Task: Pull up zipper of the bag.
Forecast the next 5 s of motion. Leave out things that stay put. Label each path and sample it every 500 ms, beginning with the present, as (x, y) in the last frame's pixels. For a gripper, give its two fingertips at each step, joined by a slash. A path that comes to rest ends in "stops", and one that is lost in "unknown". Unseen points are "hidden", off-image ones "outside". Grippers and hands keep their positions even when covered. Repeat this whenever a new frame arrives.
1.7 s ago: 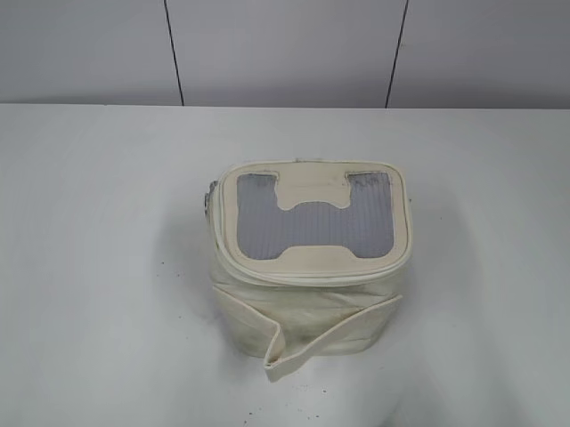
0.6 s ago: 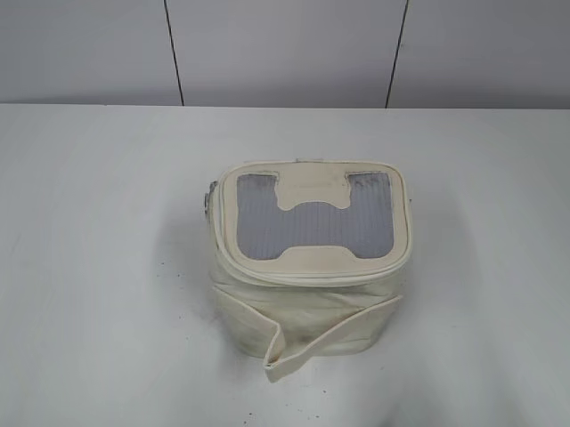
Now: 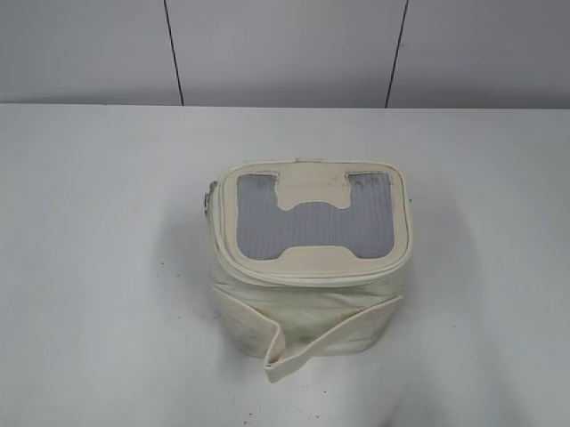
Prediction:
metal zipper pull with ring: (208, 198) (208, 198) (208, 198) (208, 198) (208, 198) (208, 198) (206, 197) (203, 189) (208, 185) (213, 183) (213, 181)
robot's left gripper: outside outside outside (29, 193)/(48, 192) (76, 184)/(95, 182) (112, 183)/(129, 178) (162, 194)/(179, 196) (156, 181)/(181, 189) (151, 172)/(170, 192) (183, 158)/(205, 190) (183, 173)/(204, 207)
robot's right gripper: outside outside outside (434, 78)/(468, 57) (313, 113)/(333, 91) (265, 148)/(278, 132) (263, 172)/(274, 158) (266, 177)/(268, 175) stops

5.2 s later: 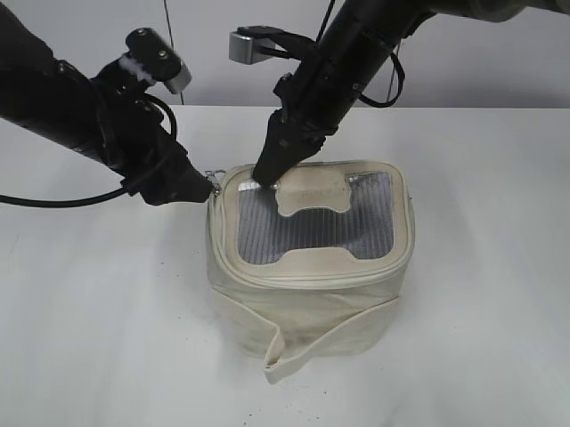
cream fabric bag with mesh lid: (309, 258) (309, 258) (307, 258) (305, 259) (305, 256) (309, 253) (318, 249) (323, 241) (317, 232) (311, 226) (315, 225)
metal zipper pull with ring: (214, 180) (214, 179) (203, 184) (193, 200) (191, 234) (219, 272) (287, 294) (283, 279) (270, 258) (280, 252) (314, 264)
robot's left gripper: (184, 160)/(206, 193) (199, 170)/(213, 189) (198, 179)/(198, 179) (178, 214)/(178, 214) (170, 250)/(170, 250) (184, 302)/(184, 302) (271, 341)/(272, 342) (314, 320)/(315, 321) (242, 257)/(242, 257) (293, 297)/(293, 297) (337, 287)/(338, 287)
robot's right gripper: (266, 175)/(268, 173) (266, 175)/(268, 173) (266, 174)/(267, 173) (264, 175)/(265, 173) (267, 164)/(268, 163) (268, 164)/(269, 162) (269, 166)/(271, 164) (273, 164)/(275, 163) (259, 140)/(261, 139) (257, 144)/(259, 144) (261, 148)/(263, 148)

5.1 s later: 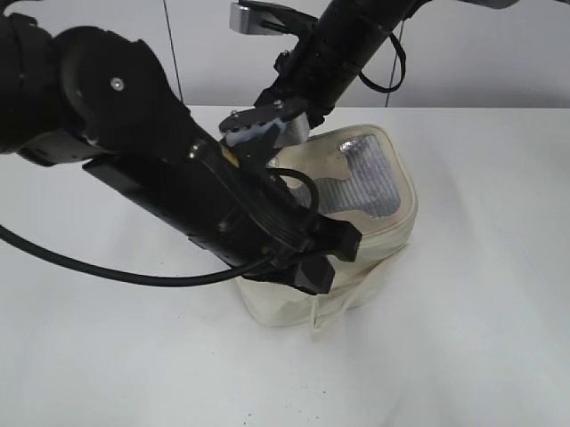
cream fabric bag with mesh lid: (316, 225) (316, 218) (316, 212) (317, 209) (309, 212) (300, 212) stops
metal zipper pull with ring: (322, 267) (337, 261) (352, 254) (346, 253) (309, 246) (306, 258) (303, 259) (303, 259) (303, 259) (300, 261) (297, 265)
robot's left gripper: (327, 279)/(327, 280) (305, 243)/(306, 243) (350, 256)/(351, 256) (358, 252)/(359, 253) (309, 226)/(320, 228) (271, 173)/(303, 182) (193, 93)/(226, 100) (193, 57)/(227, 68) (255, 65)/(283, 76) (305, 91)/(331, 101) (320, 125)/(343, 133)
robot's right gripper: (261, 146)/(263, 145) (258, 136)/(260, 135) (257, 140)/(259, 140) (261, 140)/(263, 140) (248, 136)/(255, 135) (249, 121)/(270, 119) (315, 100)/(335, 101) (365, 90)/(387, 94) (407, 75)/(433, 74) (423, 127)/(449, 125) (440, 161)/(467, 159)

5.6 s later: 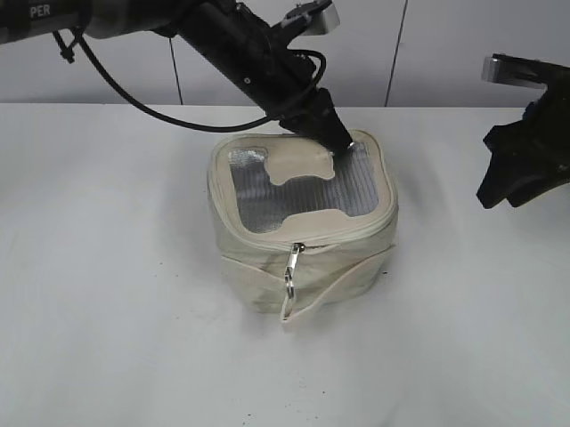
metal zipper pull with ring: hidden hidden hidden hidden hidden hidden hidden hidden (411, 179) (413, 193) (417, 216)
robot's right gripper: (486, 203)/(510, 204) (425, 211)/(438, 205) (395, 207)/(406, 198) (389, 196)/(389, 196) (434, 204)/(434, 204) (430, 235)/(430, 235) (418, 214)/(439, 200) (389, 209)/(403, 197) (405, 196)/(405, 196) (427, 206)/(427, 206) (440, 234)/(440, 234)

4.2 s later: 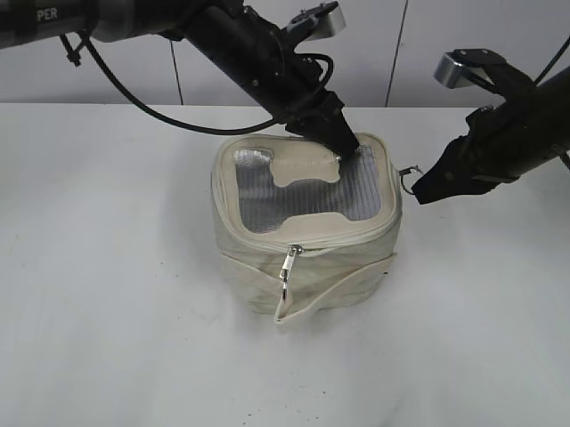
metal zipper pull with ring: (288, 272) (288, 273) (290, 275) (292, 277) (292, 277) (292, 277) (293, 277) (295, 277) (298, 277) (297, 280) (291, 281)
metal zipper pull with ring: (411, 179) (415, 204) (418, 228) (418, 238) (410, 233) (406, 236) (406, 236) (408, 234) (412, 241) (418, 257) (385, 280)
robot's right gripper: (422, 194)/(422, 194) (429, 219)/(430, 219) (454, 252)/(454, 252) (429, 327)/(429, 327) (434, 273)/(442, 270) (472, 261)/(492, 256) (432, 254)/(457, 243) (405, 246)/(426, 238) (413, 240)/(413, 240) (438, 253)/(438, 253) (389, 294)/(389, 294)

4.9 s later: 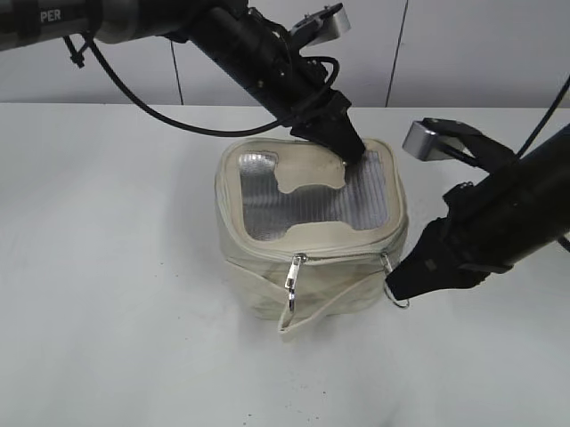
metal zipper pull with ring: (293, 282) (281, 277) (272, 275) (276, 277) stops
metal zipper pull with ring: (394, 282) (337, 272) (305, 268) (308, 274) (310, 278) stops
robot's left gripper: (354, 153)/(357, 154) (356, 155)/(358, 156) (355, 155)/(357, 156) (349, 139)/(359, 141) (299, 81)/(323, 90) outside outside outside outside stops
robot's right gripper: (399, 291)/(399, 291) (326, 272)/(327, 271) (304, 270)/(305, 270) (308, 262)/(344, 253) (367, 234)/(409, 222) (492, 177)/(537, 178) outside outside outside stops

